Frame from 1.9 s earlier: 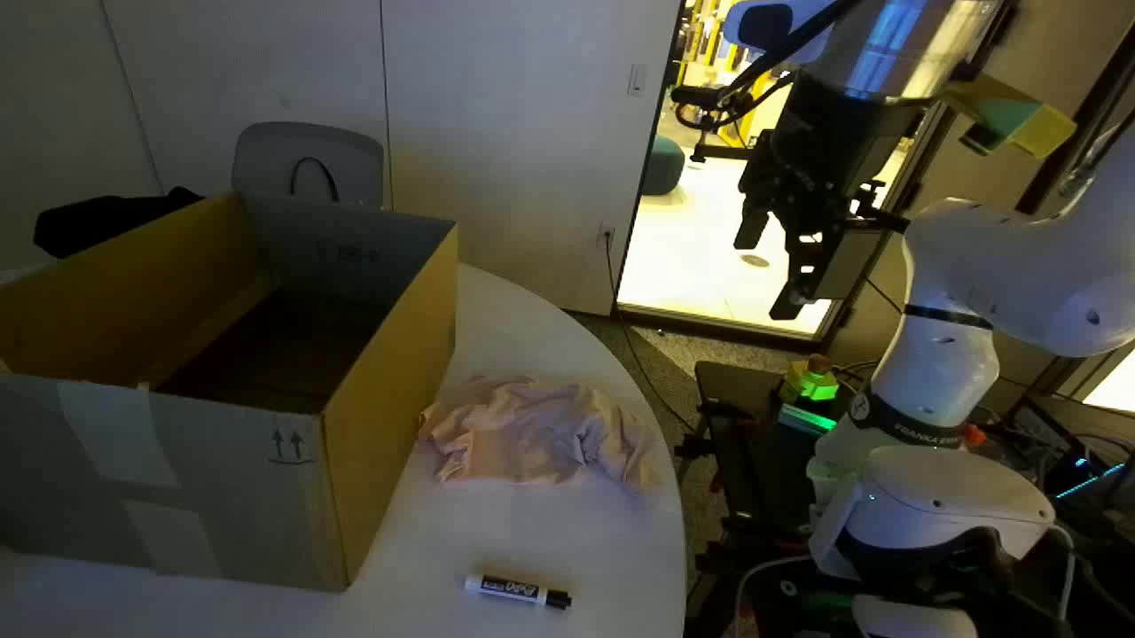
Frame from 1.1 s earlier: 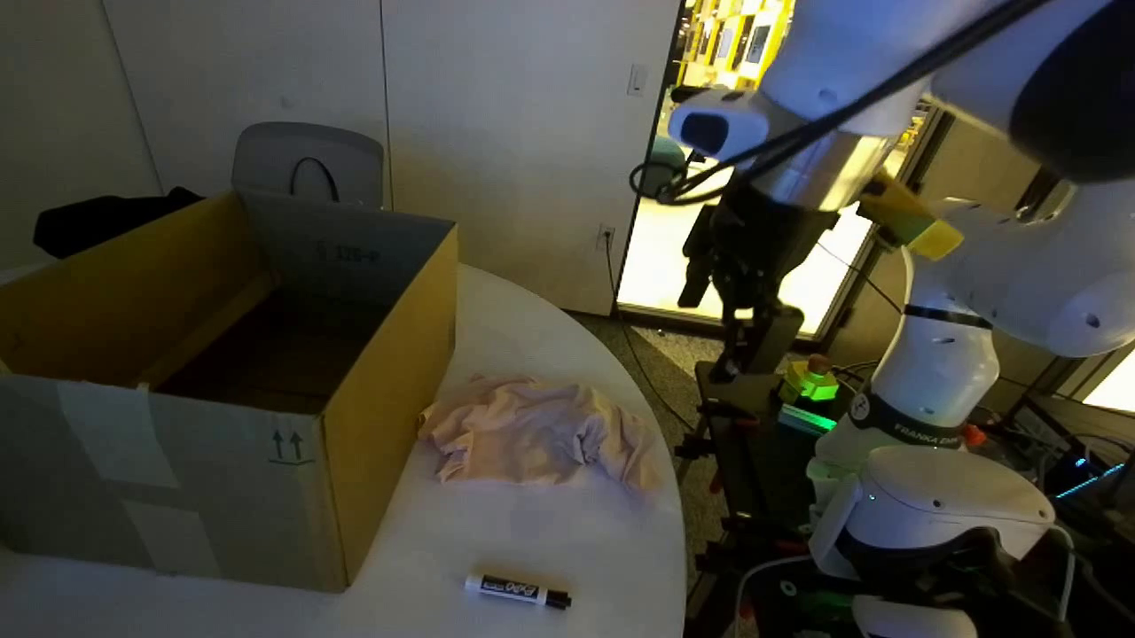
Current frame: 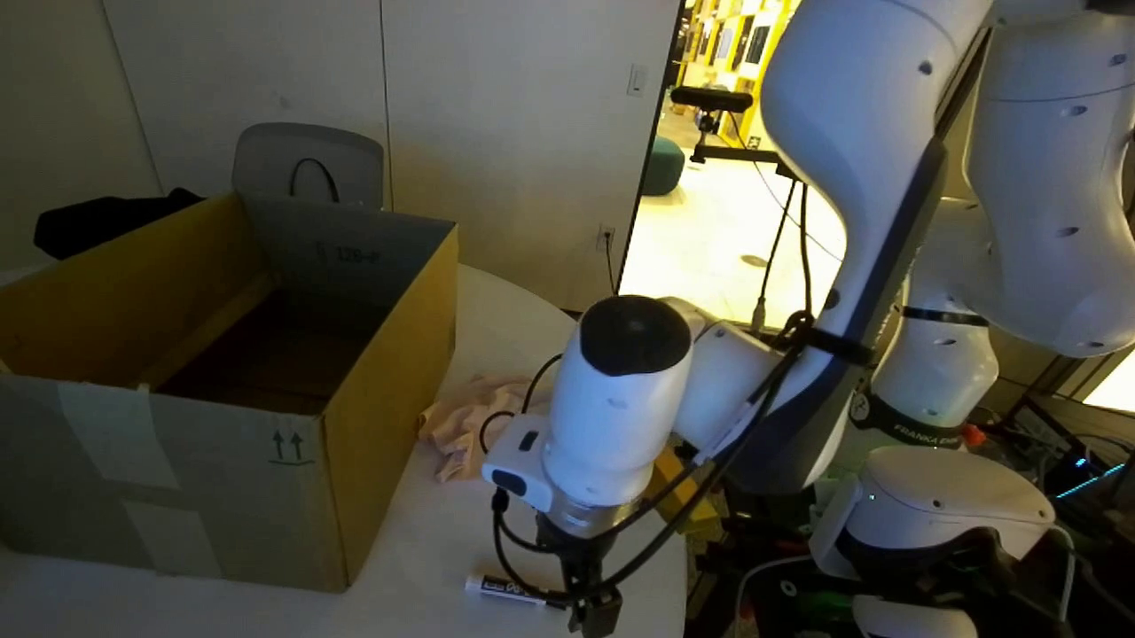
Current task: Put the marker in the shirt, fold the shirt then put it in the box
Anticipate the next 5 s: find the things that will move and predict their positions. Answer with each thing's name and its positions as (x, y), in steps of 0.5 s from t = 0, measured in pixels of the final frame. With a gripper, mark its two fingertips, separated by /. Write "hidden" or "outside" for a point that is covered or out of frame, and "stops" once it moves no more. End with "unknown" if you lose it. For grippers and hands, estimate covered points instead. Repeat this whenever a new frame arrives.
black and white marker: (518, 590) hidden hidden hidden (534, 601) (537, 518) (552, 463) (559, 449) (562, 445) (565, 442) (563, 418)
gripper: (545, 543)/(577, 621) (495, 574)/outside (498, 579)/outside (508, 596)/(517, 634) (529, 595)/(535, 615) (535, 516)/(537, 534) (553, 454)/(550, 468) (563, 423)/(555, 434) (577, 425)/(565, 432) (574, 441)/(559, 444) (569, 416)/(554, 416)

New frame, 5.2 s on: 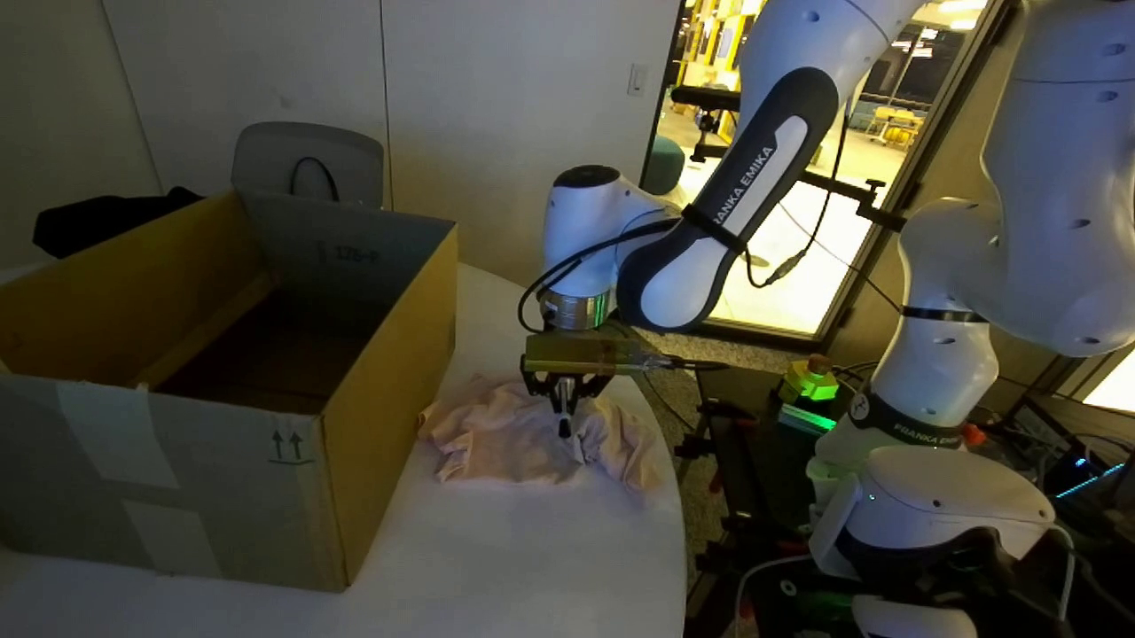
black and white marker: (564, 408) (544, 432) stops
gripper: (570, 411)/(555, 410) (587, 412)/(550, 413) (608, 412)/(551, 421) (667, 410)/(613, 434) (699, 419)/(651, 448) (682, 428)/(643, 462) (667, 431)/(641, 468) (657, 428)/(639, 465) (649, 437)/(642, 455) (637, 446)/(637, 446) (613, 407)/(613, 407)

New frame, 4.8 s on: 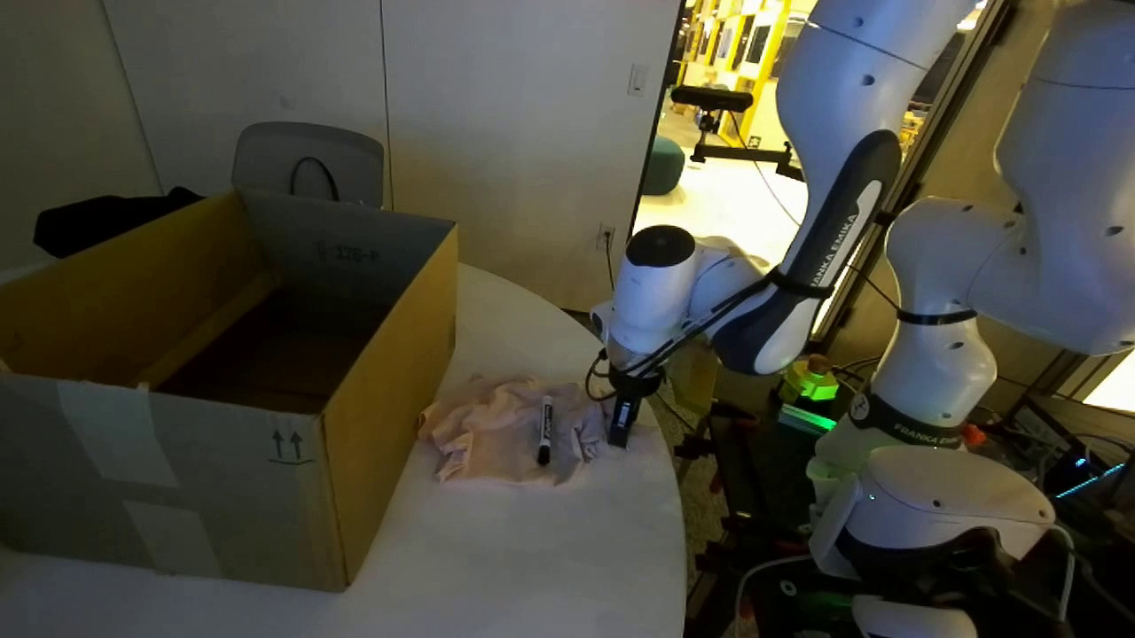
pink shirt: (530, 431) (515, 431) (507, 432) stops
gripper: (624, 428)/(624, 429) (588, 390)/(588, 390) (538, 403)/(538, 403) (518, 410)/(515, 414) (513, 415)/(489, 449) (521, 428)/(485, 486) (546, 436)/(511, 492) (581, 428)/(543, 478) (595, 395)/(554, 434) (572, 373)/(534, 406) (554, 391)/(520, 419)

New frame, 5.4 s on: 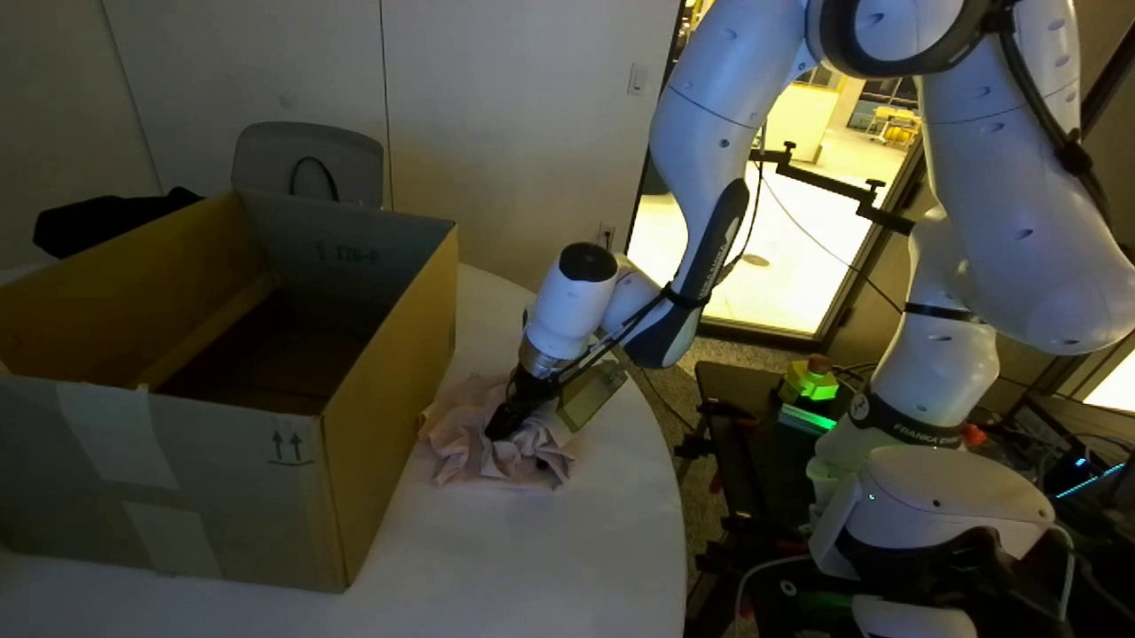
pink shirt: (502, 434) (502, 439) (504, 442) (507, 445) (512, 382) (501, 273) (463, 170) (366, 195) (329, 264) (312, 400) (314, 397)
gripper: (535, 413)/(503, 442) (525, 432)/(500, 459) (522, 444)/(515, 453) (520, 442)/(518, 445) (507, 372)/(504, 375) (497, 257)/(493, 260) (454, 143)/(449, 145) (366, 157)/(360, 158) (306, 207)/(296, 210) (327, 190)/(279, 212) (371, 163)/(314, 199)

